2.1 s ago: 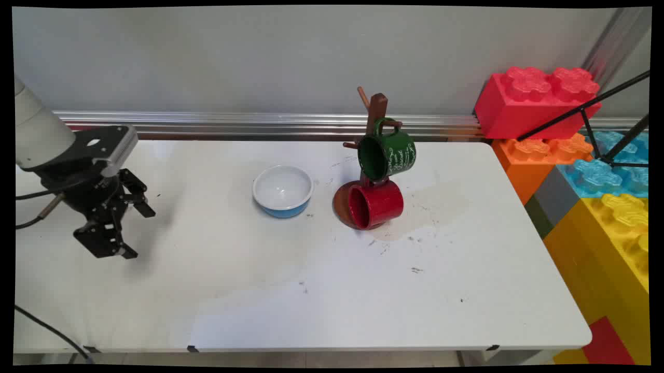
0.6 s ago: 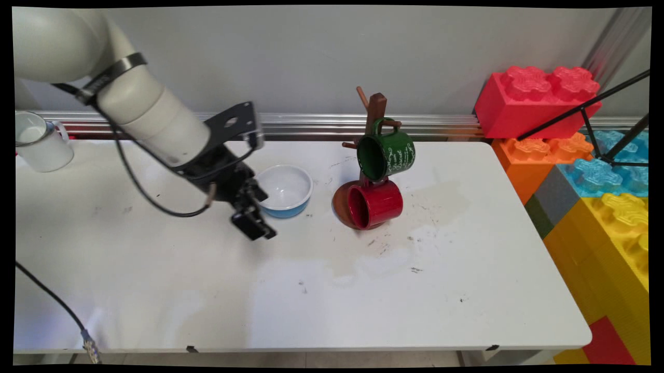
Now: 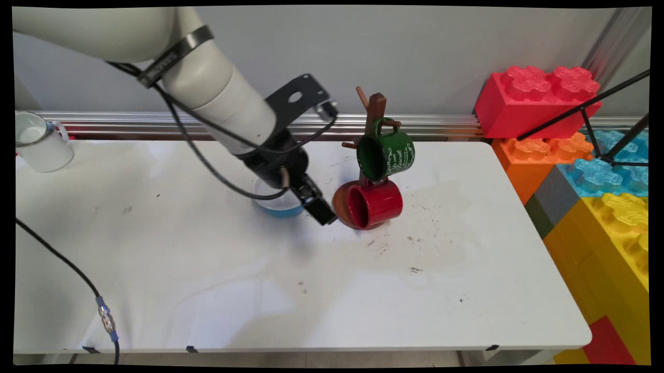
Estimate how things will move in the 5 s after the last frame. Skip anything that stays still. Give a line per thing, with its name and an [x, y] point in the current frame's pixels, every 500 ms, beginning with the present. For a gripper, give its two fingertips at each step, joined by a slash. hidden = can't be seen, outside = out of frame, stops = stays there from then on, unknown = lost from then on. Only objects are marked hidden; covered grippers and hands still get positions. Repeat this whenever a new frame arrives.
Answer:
black two-finger gripper: [330, 220]/[316, 193] [365, 206]/[349, 179] [389, 192]/[372, 165] [400, 184]/[383, 157] [404, 180]/[386, 154] [406, 178]/[387, 152] [411, 175]/[391, 149] [413, 171]/[394, 148] [404, 167]/[393, 154] stops

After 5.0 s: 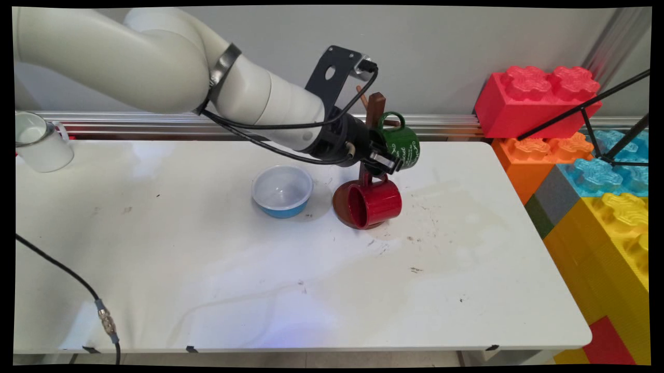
green mug with white lettering: [391, 148] [395, 149] [391, 160] [386, 172] [373, 185] [340, 204] [313, 219] [290, 228] [271, 231] [255, 235] [243, 240]
black two-finger gripper: [399, 165]/[394, 157] [402, 167]/[397, 159] [397, 179]/[392, 171] [391, 192]/[387, 184] [376, 207]/[372, 199] [339, 228]/[337, 219] [309, 242]/[307, 234] [285, 250]/[284, 242] [273, 251]/[271, 243] [260, 254]/[258, 246] [248, 259]/[246, 251]

